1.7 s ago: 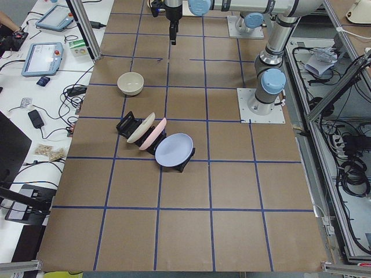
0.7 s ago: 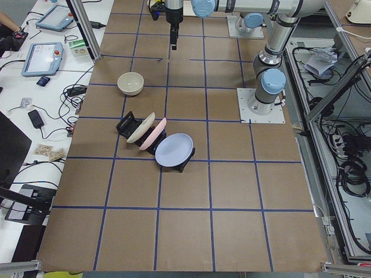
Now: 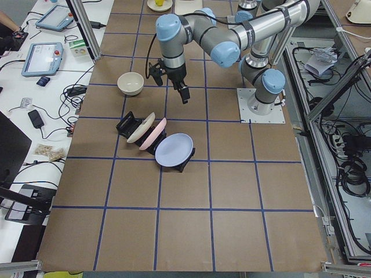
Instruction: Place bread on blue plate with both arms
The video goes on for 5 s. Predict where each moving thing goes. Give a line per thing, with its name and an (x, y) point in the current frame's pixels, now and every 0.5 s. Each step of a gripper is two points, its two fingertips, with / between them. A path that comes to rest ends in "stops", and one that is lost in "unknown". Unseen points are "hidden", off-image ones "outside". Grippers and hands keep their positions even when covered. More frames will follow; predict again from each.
blue plate: (174, 149) (174, 149) (174, 149) (174, 149) (173, 149) (173, 149) (172, 149) (175, 143) (185, 127) (195, 111) (188, 92)
right gripper: (184, 104)/(188, 99) (194, 144)/(198, 139) (194, 164)/(199, 160) (190, 167)/(195, 163) (188, 165)/(192, 161) (185, 164)/(190, 159) (185, 162)/(188, 159) (190, 154)/(192, 152) (200, 136)/(203, 135) (211, 118)/(214, 117) (202, 101)/(204, 99)

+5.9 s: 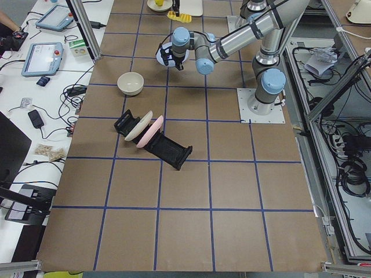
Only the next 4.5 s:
yellow ridged bread: (179, 17) hidden hidden hidden (173, 53) (173, 56) stops
right gripper: (180, 69)/(181, 68) (178, 69)/(179, 66) (177, 68)/(178, 65) (174, 66)/(175, 63) (168, 61)/(169, 57) (169, 55)/(169, 52) (171, 49)/(171, 46) (171, 45)/(171, 42) stops
left gripper: (177, 17)/(177, 13) (174, 25)/(174, 22) (171, 34)/(171, 30) (169, 42)/(169, 39) (170, 52)/(170, 49) (171, 54)/(171, 51) (171, 55)/(171, 51) outside outside outside

